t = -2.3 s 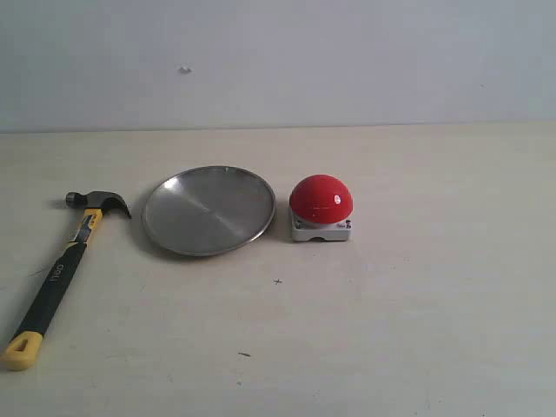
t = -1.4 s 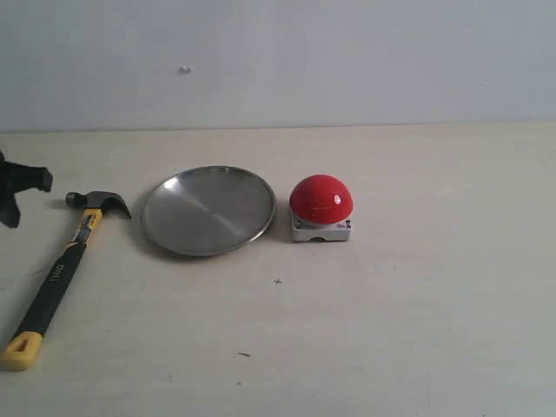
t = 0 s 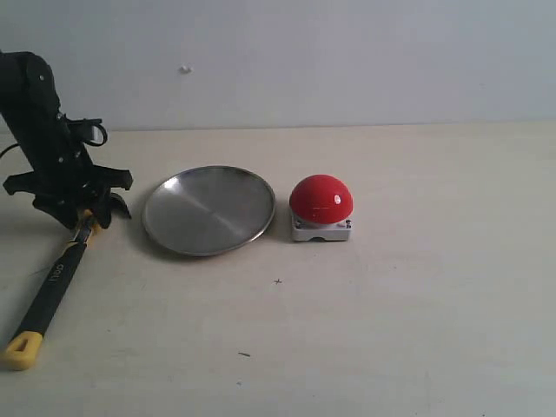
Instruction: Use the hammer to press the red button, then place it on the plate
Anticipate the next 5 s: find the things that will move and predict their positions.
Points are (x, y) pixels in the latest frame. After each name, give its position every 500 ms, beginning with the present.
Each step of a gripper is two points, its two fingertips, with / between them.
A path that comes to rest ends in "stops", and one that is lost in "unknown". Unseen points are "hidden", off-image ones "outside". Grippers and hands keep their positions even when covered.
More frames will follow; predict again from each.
black and yellow hammer: (62, 272) (63, 262) (58, 229) (42, 204) (56, 172) (63, 163) (67, 161) (67, 164) (67, 168) (73, 169) (79, 167)
robot's left gripper: (78, 226)/(112, 225) (85, 231)/(106, 230) (73, 175)/(95, 175) (41, 151)/(66, 150) (49, 85)/(73, 80) (73, 77)/(93, 72) (73, 77)/(93, 73) (74, 85)/(94, 82) (77, 83)/(97, 79) stops
robot's right gripper: outside outside outside outside outside (476, 61)/(488, 66) (151, 180)/(215, 174) (59, 190)/(126, 178) (16, 199)/(83, 180) (15, 201)/(80, 183) (28, 198)/(81, 188)

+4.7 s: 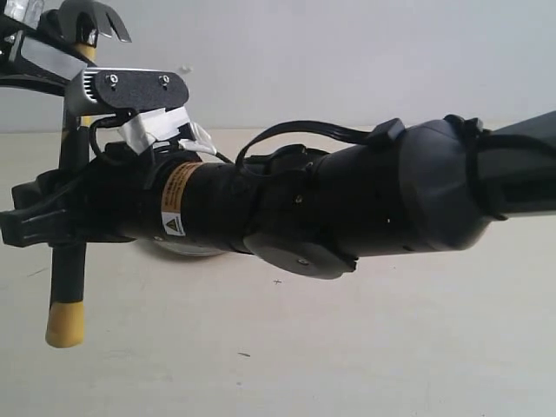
black and yellow hammer: (73, 170) (83, 165) (112, 152) (141, 140) (256, 97) (334, 104) (398, 158) (387, 154) (414, 126) (409, 171) (406, 140)
robot's left gripper: (80, 85)/(99, 81) (80, 85)/(100, 81) (81, 85)/(100, 81) (76, 78)/(116, 66) (58, 47)/(96, 37) (33, 99)/(33, 99) outside outside stops
robot's right gripper: (19, 194)/(80, 181) (49, 199)/(77, 195) (54, 198)/(81, 192) (73, 170)/(100, 170) (232, 102)/(255, 106) (300, 106)/(323, 102) (361, 170)/(384, 164) (355, 163)/(379, 158) (387, 140)/(409, 139) (389, 177)/(410, 173) (377, 171)/(399, 166)

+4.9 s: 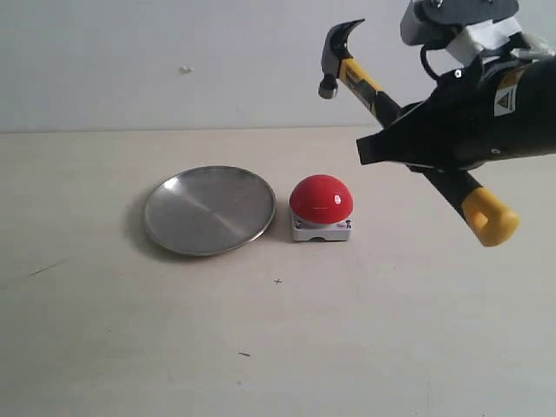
black and yellow hammer: (408, 133) (396, 166) (393, 150) (380, 193) (381, 218) (281, 117) (193, 174) (210, 190) (220, 197) (221, 199) (216, 209)
red dome button on grey base: (321, 208) (321, 208) (321, 208) (324, 211) (345, 236) stops
robot's right gripper: (379, 149)/(401, 143) (371, 178)/(392, 173) (367, 163)/(389, 158) (359, 187)/(379, 182) (357, 229)/(377, 225) (260, 126)/(283, 128) (175, 162)/(188, 176) (195, 179)/(201, 194) (209, 185)/(213, 201) (208, 186)/(211, 202) (194, 186)/(204, 212)

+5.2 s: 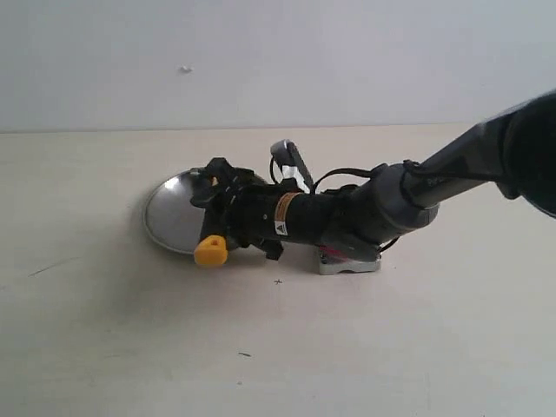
black and yellow hammer: (215, 214) (231, 233) (231, 237) stops
robot's right gripper: (198, 194)/(215, 216) (222, 181)/(248, 194) (258, 119)/(283, 122) (343, 125)/(343, 125) (436, 208)/(436, 208) (493, 204)/(493, 204) (495, 231)/(496, 230) outside outside outside outside

